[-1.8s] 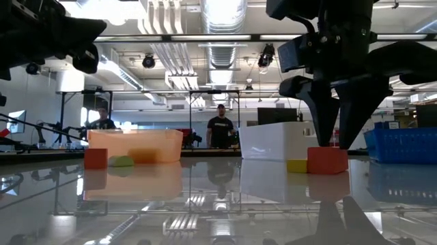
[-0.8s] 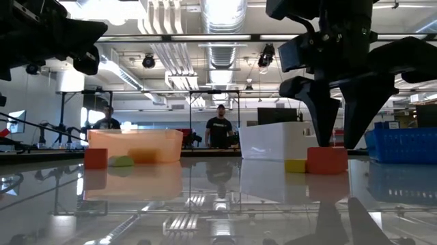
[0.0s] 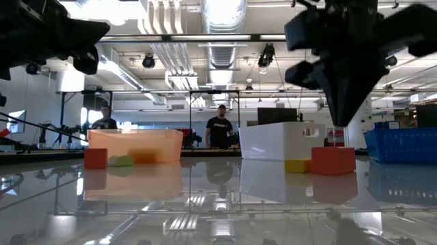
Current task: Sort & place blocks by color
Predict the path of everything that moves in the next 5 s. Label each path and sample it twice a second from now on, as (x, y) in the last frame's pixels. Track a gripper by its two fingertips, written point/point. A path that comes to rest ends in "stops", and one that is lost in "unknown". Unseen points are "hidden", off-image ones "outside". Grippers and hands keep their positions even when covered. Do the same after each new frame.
red block: (333, 161) (333, 161) (333, 161) (333, 161) (301, 120) (262, 70) hidden hidden hidden hidden hidden
robot's left gripper: (109, 33)/(109, 33) (111, 28)/(111, 28) (110, 25)/(110, 25) (110, 22)/(110, 22) (111, 17)/(111, 17) (132, 21)/(132, 21) (157, 21)/(157, 21) (154, 23)/(154, 23) (151, 21)/(151, 21) (156, 29)/(156, 29) (166, 49)/(166, 49)
robot's right gripper: (341, 124)/(341, 124) (343, 106)/(338, 107) (347, 129)/(319, 130) (354, 170)/(330, 167) (330, 133)/(317, 132) (246, 60)/(246, 61) (245, 58)/(248, 60) (279, 122)/(283, 122) (278, 138)/(282, 137) (276, 139)/(285, 137) (270, 102)/(274, 102)

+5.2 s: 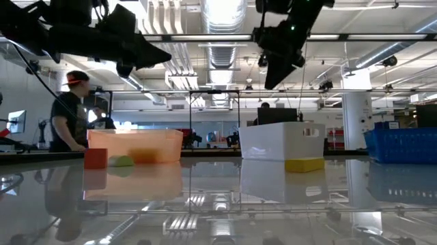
green half-round block: (121, 161) (121, 161) (121, 161) (121, 161) (121, 161) (120, 161) (119, 161) (129, 144) (164, 86) (204, 9) (206, 6)
robot's left gripper: (170, 57)/(170, 57) (161, 78)/(161, 78) (78, 90)/(78, 90) (130, 132)/(130, 132) (120, 144)/(129, 144) (115, 155)/(125, 156) (113, 163)/(123, 164) (118, 161)/(120, 161) (192, 65)/(193, 62) (211, 8)/(211, 1) (211, 8)/(212, 2)
robot's right gripper: (268, 88)/(270, 88) (275, 75)/(276, 76) (276, 67)/(277, 67) (278, 67)/(278, 68) (279, 68)/(279, 69) (279, 69)/(279, 69) (279, 69)/(279, 69) (279, 69)/(279, 69) (261, 50)/(260, 51) (239, 21)/(239, 19) (219, 13)/(223, 3)

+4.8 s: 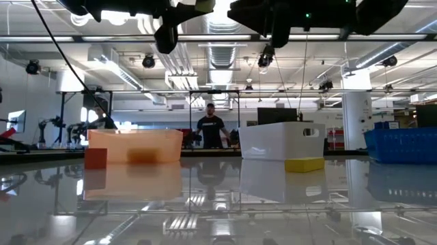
green half-round block: (206, 5) (206, 7) (206, 4) (206, 4) (206, 3) (206, 3) (206, 5) (207, 23) (227, 53) hidden hidden
robot's left gripper: (211, 7)/(211, 1) (211, 10)/(212, 3) (211, 6)/outside (212, 4)/outside (212, 4)/outside (211, 7)/(212, 1) (211, 13)/(212, 0) (202, 11)/outside (189, 20)/(190, 10) (189, 38)/(192, 29) (189, 39)/(192, 29)
robot's right gripper: (227, 13)/(229, 6) (209, 13)/(213, 1) (207, 8)/outside (208, 4)/outside (204, 6)/outside (199, 10)/(203, 3) (199, 12)/(202, 6) (201, 28)/(203, 21) (236, 66)/(239, 63) (332, 88)/(340, 89) (379, 116)/(390, 113)

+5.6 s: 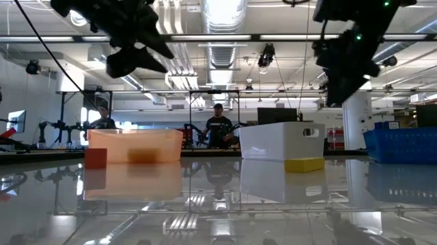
red block: (96, 159) (96, 159) (96, 159) (98, 158) (101, 158) (104, 154) (107, 155) (107, 157) (132, 129) (178, 67) (202, 19)
robot's left gripper: (164, 70)/(170, 59) (144, 80)/(150, 70) (131, 91)/(132, 82) (103, 126)/(102, 121) (100, 151)/(99, 151) (101, 150)/(100, 150) (102, 155)/(101, 159) (108, 161)/(107, 166) (125, 146)/(126, 147) (190, 51)/(191, 43) (208, 14)/(209, 2)
robot's right gripper: (328, 106)/(336, 105) (282, 75)/(286, 75) (274, 66)/(278, 66) (273, 69)/(278, 68) (273, 72)/(278, 71) (273, 74)/(278, 73) (274, 74)/(279, 73) (274, 75)/(279, 74) (274, 76)/(279, 75) (259, 33)/(254, 36) outside

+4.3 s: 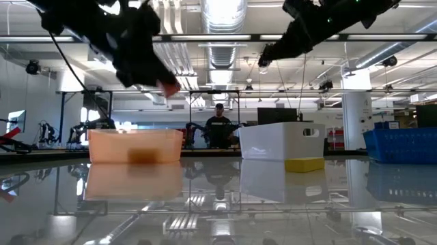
red block: (169, 86) (192, 38) (207, 10) (209, 13) (214, 20) (216, 17) (217, 16) (219, 28) (234, 47) (266, 73) hidden
robot's left gripper: (174, 84)/(176, 79) (204, 24)/(205, 14) (212, 17)/(213, 4) (210, 18)/(212, 6) (217, 23)/(220, 11) (219, 20)/(221, 9) (219, 26)/(222, 9) (203, 30)/(209, 13) (189, 29)/(195, 17) (176, 39)/(185, 34) (171, 45)/(181, 43)
robot's right gripper: (263, 56)/(262, 59) (263, 9)/(260, 8) (234, 9)/(235, 3) (219, 17)/(220, 9) (218, 13)/(219, 6) (218, 13)/(219, 7) (218, 15)/(218, 10) (220, 28)/(223, 26) (231, 41)/(233, 41) (264, 73)/(267, 76) (287, 122)/(291, 124)

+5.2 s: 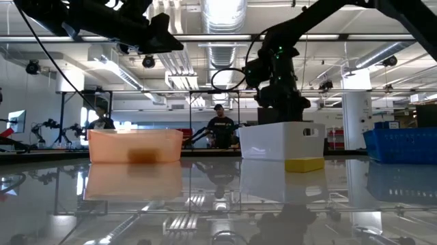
robot's left gripper: (170, 48)/(181, 47) (170, 50)/(180, 48) (170, 58)/(180, 54) (172, 74)/(182, 64) (176, 81)/(188, 65) (167, 95)/(188, 75) (40, 98)/(82, 82) outside outside outside outside
robot's right gripper: (290, 128)/(294, 129) (290, 127)/(296, 129) (269, 101)/(274, 104) (246, 66)/(249, 69) (252, 48)/(253, 49) stops

